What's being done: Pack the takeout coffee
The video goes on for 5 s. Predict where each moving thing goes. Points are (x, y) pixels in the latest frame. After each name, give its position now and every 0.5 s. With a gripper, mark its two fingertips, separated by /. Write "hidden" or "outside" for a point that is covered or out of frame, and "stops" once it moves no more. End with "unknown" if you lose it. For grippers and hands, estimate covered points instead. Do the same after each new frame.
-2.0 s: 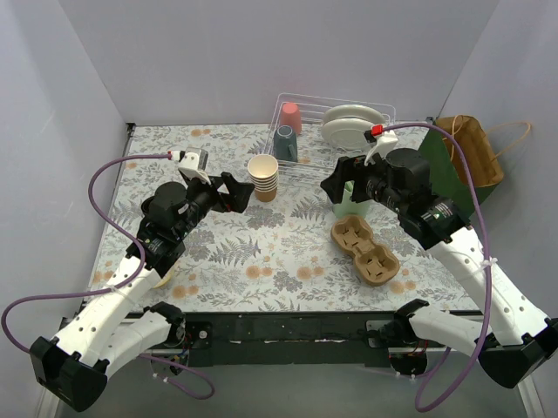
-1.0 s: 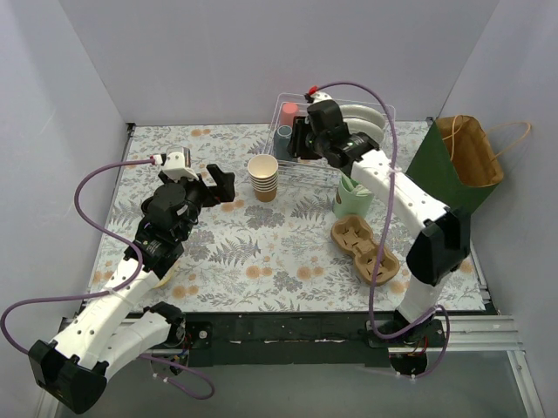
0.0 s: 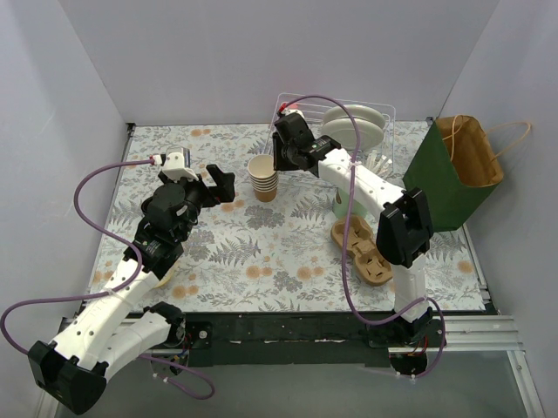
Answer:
brown paper coffee cup: (263, 172) (262, 172) (261, 172) (260, 172) (258, 172) (258, 172) (258, 172) (258, 169) (258, 163) (266, 184) (274, 209)
robot's left gripper: (200, 176)/(233, 173) (200, 176)/(232, 173) (200, 176)/(232, 172) (200, 175)/(232, 172) (201, 176)/(233, 173) (201, 176)/(233, 173) (201, 176)/(233, 173) (201, 176)/(233, 173) (201, 176)/(233, 173) (201, 176)/(233, 173) (187, 174)/(220, 168)
robot's right gripper: (276, 165)/(282, 164) (276, 162)/(278, 162) (276, 165)/(277, 165) (274, 164)/(277, 164) (273, 159)/(275, 159) (272, 161)/(275, 161) (273, 162)/(273, 162) (272, 161)/(272, 161) (269, 151)/(269, 151) (268, 146)/(268, 146) (271, 139)/(271, 139)

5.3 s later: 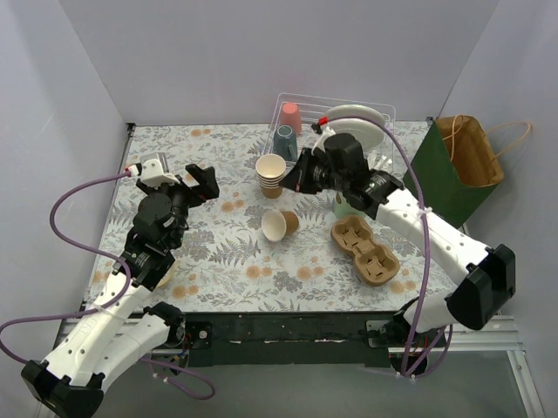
brown paper coffee cup: (280, 225) (242, 262) (214, 268) (195, 269) (191, 269) (189, 271) (193, 261) (223, 229) (257, 233) (280, 237) (281, 238)
robot's left gripper: (179, 175)/(212, 166) (192, 193)/(223, 181) (192, 238)/(219, 219) (170, 243)/(192, 216) (161, 237)/(183, 211) (160, 237)/(182, 212) (159, 237)/(181, 212) (159, 232)/(182, 209) (167, 237)/(192, 213) (173, 241)/(194, 215) (155, 214)/(173, 190)
robot's right gripper: (280, 183)/(280, 183) (282, 226)/(287, 225) (250, 254)/(260, 239) (214, 248)/(215, 231) (196, 258)/(193, 241) (194, 262)/(192, 251) (196, 256)/(196, 256) (234, 219)/(234, 219) (267, 243)/(267, 243) (271, 251)/(272, 244) (270, 243)/(273, 234)

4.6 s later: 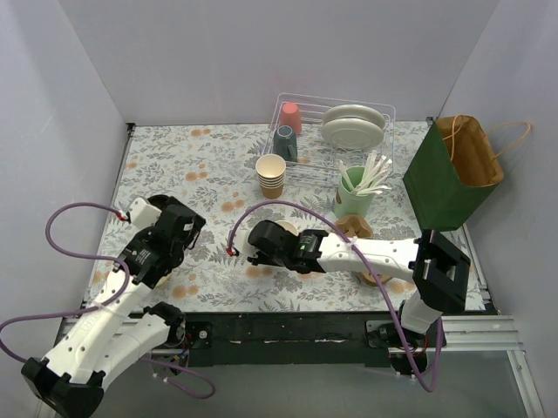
black plastic cup lid: (157, 206) (157, 206) (157, 206) (157, 206) (159, 205) (157, 201) (155, 194) (154, 183) stops
robot's left gripper: (172, 241)/(194, 215) (139, 213)/(154, 190) (130, 217)/(140, 201) (140, 214)/(147, 204) (142, 213)/(146, 207) (142, 210)/(144, 207) (142, 208)/(143, 207) (132, 201)/(146, 185) (138, 194)/(151, 184) (141, 197)/(151, 190) (141, 191)/(146, 188)
robot's right gripper: (270, 252)/(272, 244) (275, 240)/(278, 231) (286, 243)/(289, 235) (287, 241)/(290, 234) (287, 241)/(290, 233) (285, 242)/(288, 234) (284, 243)/(288, 235) (284, 243)/(287, 235) (277, 242)/(280, 234) (275, 242)/(277, 235) (272, 242)/(275, 234)

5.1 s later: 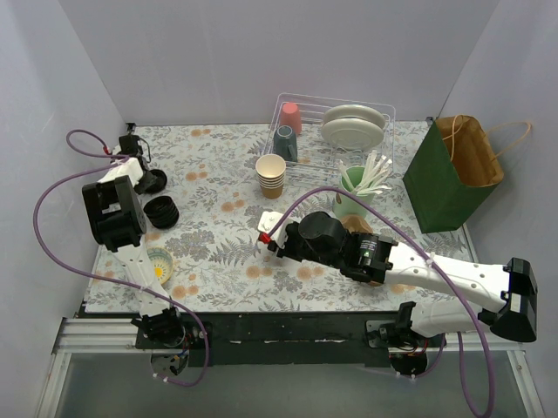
black plastic cup lid: (153, 181) (161, 175) (182, 161) (249, 160) (279, 196) (283, 203) (284, 205) (285, 205) (285, 202) (284, 215) (284, 230)
robot's left gripper: (143, 192)/(146, 190) (149, 189)/(151, 187) (168, 167)/(170, 165) (265, 174)/(266, 173) (282, 202)/(282, 201) (288, 210)/(288, 209) (288, 212)/(289, 211) (289, 216)/(290, 215) (272, 179)/(287, 172) (183, 199)/(211, 184) (180, 206)/(209, 194)
robot's right gripper: (272, 241)/(275, 233) (276, 230)/(279, 224) (278, 203)/(286, 196) (289, 194)/(298, 185) (301, 198)/(309, 185) (293, 200)/(298, 191) (293, 202)/(297, 193) (295, 197)/(295, 197) (302, 188)/(302, 188) (293, 208)/(293, 208) (293, 220)/(293, 220)

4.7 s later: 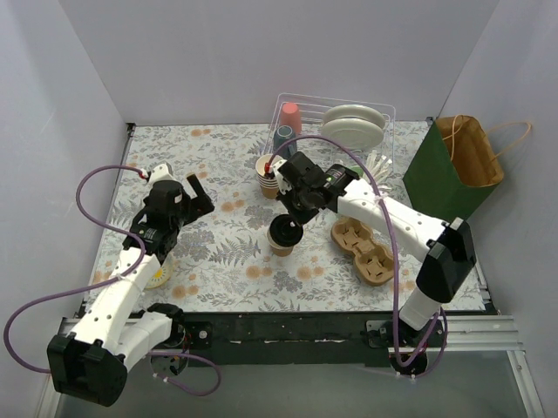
robot's left gripper: (180, 210)/(209, 197) (180, 206)/(209, 194) (180, 206)/(209, 194) (182, 206)/(211, 194) (221, 220)/(241, 215) (243, 239)/(257, 232) (258, 246)/(268, 241) (253, 241)/(266, 235) (259, 238)/(270, 234) (261, 236)/(271, 232) (263, 236)/(273, 232)
robot's right gripper: (296, 221)/(296, 221) (293, 223)/(293, 223) (291, 226)/(291, 226) (286, 226)/(290, 222) (286, 229)/(301, 219) (280, 228)/(294, 218) (281, 231)/(290, 225) (281, 229)/(288, 225) (279, 231)/(287, 226) (284, 231)/(295, 225) (289, 227)/(296, 223)

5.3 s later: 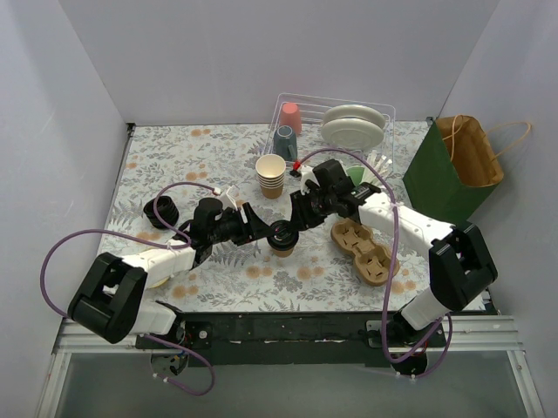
robot's left gripper: (264, 236)/(274, 232) (265, 235)/(275, 231) (265, 236)/(274, 231) (257, 231)/(272, 223) (244, 208)/(269, 202) (223, 205)/(253, 204) (232, 212)/(259, 215) (256, 228)/(278, 231) (277, 206)/(294, 209) (285, 223)/(301, 221) (288, 225)/(300, 224)
robot's right gripper: (289, 228)/(294, 225) (291, 231)/(295, 229) (291, 231)/(295, 229) (289, 229)/(295, 226) (290, 225)/(297, 222) (312, 180)/(326, 175) (396, 113)/(418, 111) (412, 125)/(433, 124) (401, 140)/(421, 139) stops

